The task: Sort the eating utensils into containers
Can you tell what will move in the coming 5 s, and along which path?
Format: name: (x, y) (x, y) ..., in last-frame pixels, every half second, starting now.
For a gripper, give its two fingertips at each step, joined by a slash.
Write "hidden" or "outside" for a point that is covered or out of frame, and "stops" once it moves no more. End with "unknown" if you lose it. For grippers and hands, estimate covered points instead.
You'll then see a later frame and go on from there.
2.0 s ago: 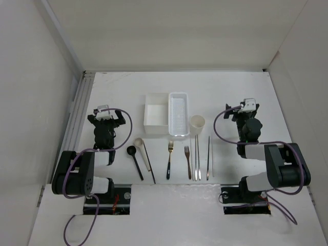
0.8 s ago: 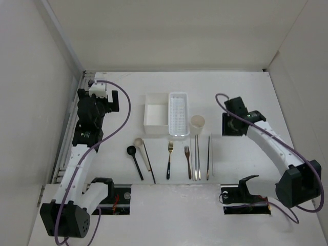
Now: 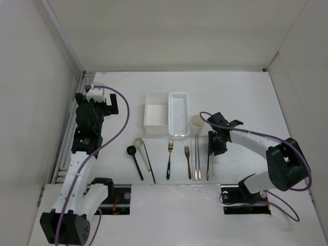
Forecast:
white chopstick: (212, 155) (212, 155) (199, 113) (178, 108) (178, 113) (175, 116) stops
black chopstick: (208, 158) (206, 158) (206, 158) (206, 158) (206, 158) (206, 158) (206, 158) (207, 159) (211, 150) (197, 99) (180, 110)
robot's left gripper: (91, 96)/(114, 97) (89, 97)/(112, 97) (89, 99)/(112, 99) (93, 105)/(115, 104) (92, 105)/(114, 105) (92, 104)/(114, 104) (93, 104)/(115, 104) (93, 105)/(115, 105) (100, 105)/(117, 107) (122, 110)/(132, 117) (130, 111)/(139, 118)
robot's right gripper: (210, 154)/(214, 155) (213, 155)/(213, 155) (212, 110)/(212, 110) (177, 104)/(177, 104) (176, 110)/(182, 110) (192, 98)/(199, 98) (207, 146)/(211, 147) (207, 156)/(207, 156) (211, 149)/(211, 149) (199, 95)/(199, 95) (180, 110)/(180, 110)

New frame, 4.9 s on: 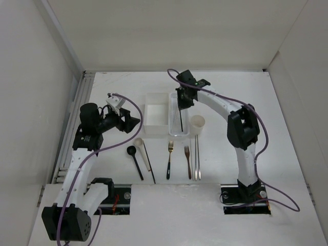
black chopstick: (180, 110) (179, 114) (182, 117) (182, 117) stops
silver metal chopstick: (199, 157) (199, 157) (199, 157) (199, 157) (199, 157) (200, 157) (204, 155) (203, 126) (188, 104) (178, 109) (180, 115)
robot's left gripper: (130, 111)/(139, 119) (128, 110)/(138, 117) (127, 109)/(138, 117) (125, 108)/(137, 117) (124, 108)/(136, 116) (123, 107)/(136, 115) (123, 107)/(135, 115) (122, 107)/(135, 115) (120, 106)/(134, 114) (117, 106)/(132, 114) (117, 106)/(132, 114)
robot's right gripper: (180, 108)/(180, 108) (180, 113)/(180, 113) (179, 109)/(186, 109) (197, 139)/(200, 138) (199, 156)/(202, 156) (197, 156)/(200, 156) (202, 156)/(202, 156) (213, 142)/(213, 142) (178, 94)/(178, 94) (180, 107)/(180, 107) (175, 109)/(183, 109)

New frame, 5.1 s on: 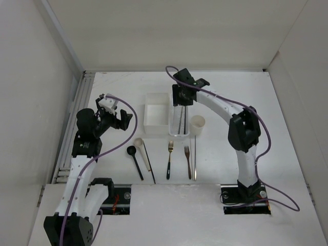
silver metal chopstick: (196, 158) (196, 158) (196, 158) (196, 158) (198, 158) (200, 154) (178, 117) (179, 112) (180, 117) stops
robot's right gripper: (175, 105)/(183, 105) (190, 135)/(196, 134) (196, 154)/(200, 153) (193, 154)/(198, 154) (198, 154)/(198, 154) (198, 149)/(198, 149) (177, 105)/(177, 105) (180, 109)/(180, 109) (178, 108)/(183, 108) (185, 123)/(186, 123) (188, 152)/(191, 151)

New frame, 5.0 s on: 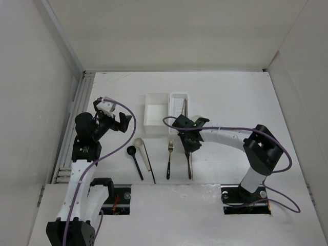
white chopstick: (192, 158) (192, 158) (192, 159) (196, 154) (182, 112) (177, 109) (174, 115) stops
brown wooden fork: (188, 162) (188, 162) (187, 162) (187, 162) (187, 162) (187, 162) (187, 162) (187, 162) (187, 162) (186, 158) (187, 133)
robot's left gripper: (115, 107)/(131, 115) (115, 109)/(131, 116) (115, 109)/(131, 117) (115, 109)/(131, 117) (115, 110)/(131, 117) (114, 111)/(130, 117) (113, 110)/(130, 117) (113, 108)/(129, 115) (115, 109)/(130, 116) (124, 117)/(126, 118) (128, 118)/(129, 119)
robot's right gripper: (188, 152)/(191, 151) (190, 156)/(193, 155) (192, 156)/(192, 156) (199, 152)/(199, 152) (176, 109)/(176, 109) (179, 107)/(179, 107) (174, 106)/(182, 106) (177, 136)/(187, 132) (185, 166)/(193, 162) (187, 164)/(187, 164) (183, 133)/(183, 133)

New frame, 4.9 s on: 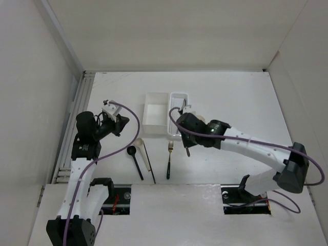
brown wooden fork: (184, 139) (197, 104) (205, 95) (197, 106) (198, 112) (198, 115) (198, 115) (198, 115) (198, 115) (198, 115) hidden
gold fork with dark handle: (170, 160) (170, 160) (170, 160) (170, 160) (170, 160) (170, 160) (170, 160) (170, 160) (169, 160) (171, 160) (183, 132)
robot's left gripper: (128, 118)/(129, 119) (123, 108)/(124, 108) (120, 107)/(121, 107) (119, 106)/(120, 106) (117, 105)/(118, 105) (114, 104)/(121, 105) (99, 105)/(119, 104) (101, 112)/(117, 103) (110, 132)/(120, 122) (114, 139)/(121, 131) (115, 126)/(121, 122)
robot's right gripper: (185, 141)/(185, 141) (195, 105)/(195, 105) (204, 97)/(204, 97) (197, 107)/(197, 107) (196, 112)/(200, 112) (185, 102)/(203, 97) (167, 157)/(183, 148) (167, 164)/(180, 161) (165, 170)/(172, 169) (170, 169)/(170, 169) (175, 145)/(175, 145)

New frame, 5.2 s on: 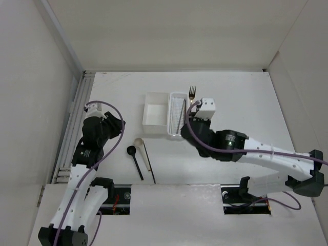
gold fork with dark handle: (191, 111) (202, 96) (201, 101) (197, 109) (198, 111) stops
robot's left gripper: (119, 123)/(124, 121) (125, 126)/(129, 124) (125, 125)/(129, 123) (124, 125)/(129, 123) (123, 125)/(130, 122) (123, 121)/(142, 122) (116, 106)/(137, 109) (132, 157)/(150, 151) (132, 161)/(151, 156) (126, 159)/(144, 152) (128, 159)/(146, 152)
robot's right gripper: (190, 121)/(190, 121) (204, 104)/(204, 104) (196, 111)/(196, 111) (197, 116)/(198, 116) (195, 116)/(202, 115) (190, 107)/(208, 104) (192, 108)/(211, 106) (185, 125)/(203, 124) (182, 131)/(199, 130) (185, 130)/(203, 129) (180, 129)/(198, 127)

